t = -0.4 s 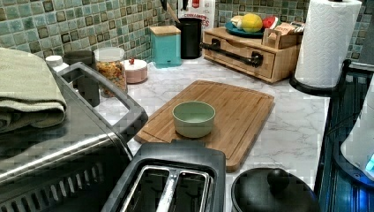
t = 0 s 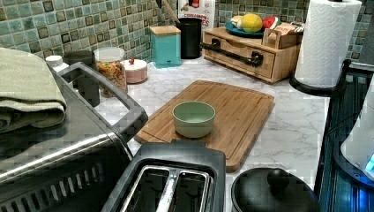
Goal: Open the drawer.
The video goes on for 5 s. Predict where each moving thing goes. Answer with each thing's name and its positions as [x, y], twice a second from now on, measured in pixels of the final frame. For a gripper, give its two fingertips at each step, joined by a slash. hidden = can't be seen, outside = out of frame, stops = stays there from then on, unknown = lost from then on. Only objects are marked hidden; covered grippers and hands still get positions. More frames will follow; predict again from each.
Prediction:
black robot gripper: [160, 8]/[179, 2] [166, 12]/[186, 6] [172, 16]/[193, 10] [186, 22]/[207, 16] [203, 31]/[222, 26] [213, 45]/[231, 38] [223, 59]/[240, 50] [214, 57]/[232, 49] [211, 59]/[228, 51] [209, 61]/[226, 53] [206, 61]/[224, 54]

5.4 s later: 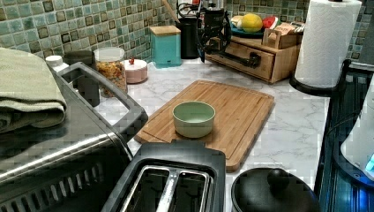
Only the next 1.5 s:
wooden drawer with black handle: [252, 53] [243, 56] [231, 60] [219, 64]
black robot gripper: [203, 62]/[221, 54] [191, 65]/[211, 58] [174, 70]/[196, 63] [160, 72]/[182, 67]

